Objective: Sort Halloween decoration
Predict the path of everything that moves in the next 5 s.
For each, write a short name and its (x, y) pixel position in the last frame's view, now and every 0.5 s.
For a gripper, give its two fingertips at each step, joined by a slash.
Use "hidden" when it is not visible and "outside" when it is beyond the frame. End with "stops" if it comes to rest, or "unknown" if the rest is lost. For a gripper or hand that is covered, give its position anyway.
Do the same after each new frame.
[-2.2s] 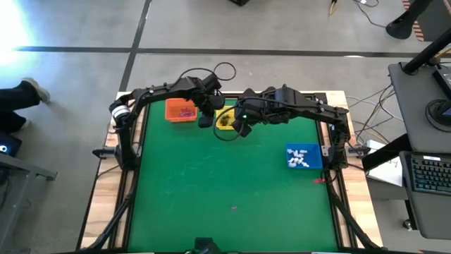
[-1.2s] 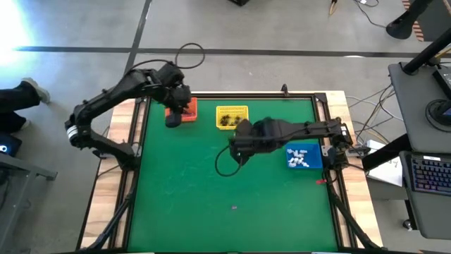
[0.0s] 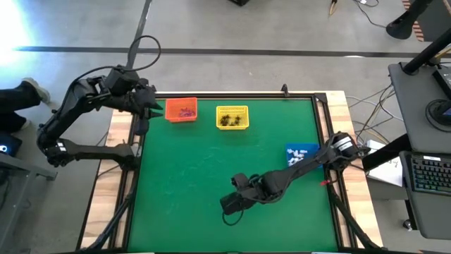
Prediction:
robot's right gripper: (229, 203)/(235, 200) (228, 205)/(234, 203) (227, 207)/(233, 205) (233, 210)/(239, 208) (233, 211)/(239, 208) (232, 205)/(237, 203) (232, 202)/(233, 201) (232, 202)/(232, 202) (219, 200)/(220, 200) (204, 176)/(204, 176) (199, 150)/(199, 150)

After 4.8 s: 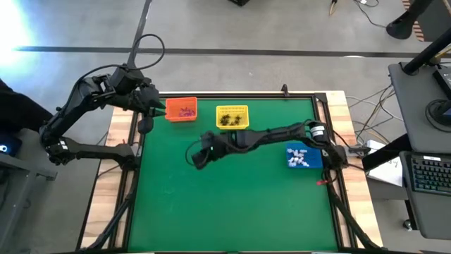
robot's left gripper: (166, 109)/(166, 113) (166, 109)/(166, 113) (166, 109)/(166, 113) (165, 108)/(166, 112) (165, 107)/(166, 111) (165, 107)/(166, 111) (164, 113)/(164, 117) (158, 123)/(158, 128) (146, 130)/(145, 135) (149, 130)/(149, 134) (158, 130)/(158, 134)
robot's right gripper: (199, 158)/(199, 158) (199, 136)/(199, 136) (196, 116)/(196, 116) (191, 115)/(191, 114) (191, 113)/(191, 113) (188, 111)/(189, 110) (187, 113)/(188, 113) (206, 136)/(207, 134) (233, 150)/(234, 146) (249, 201)/(247, 196) outside/(245, 250)

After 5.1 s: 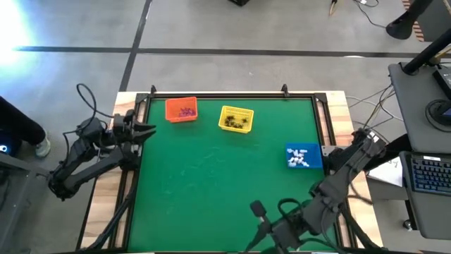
robot's left gripper: (157, 127)/(157, 131) (158, 125)/(158, 129) (156, 117)/(157, 120) (157, 114)/(159, 117) stops
robot's right gripper: outside (276, 236)/(273, 231) (296, 209)/(293, 206) (308, 195)/(305, 192) stops

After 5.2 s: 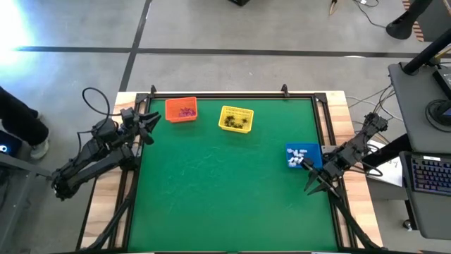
robot's left gripper: (160, 113)/(161, 115) (159, 112)/(161, 115) (169, 117)/(171, 120) (172, 120)/(174, 123) stops

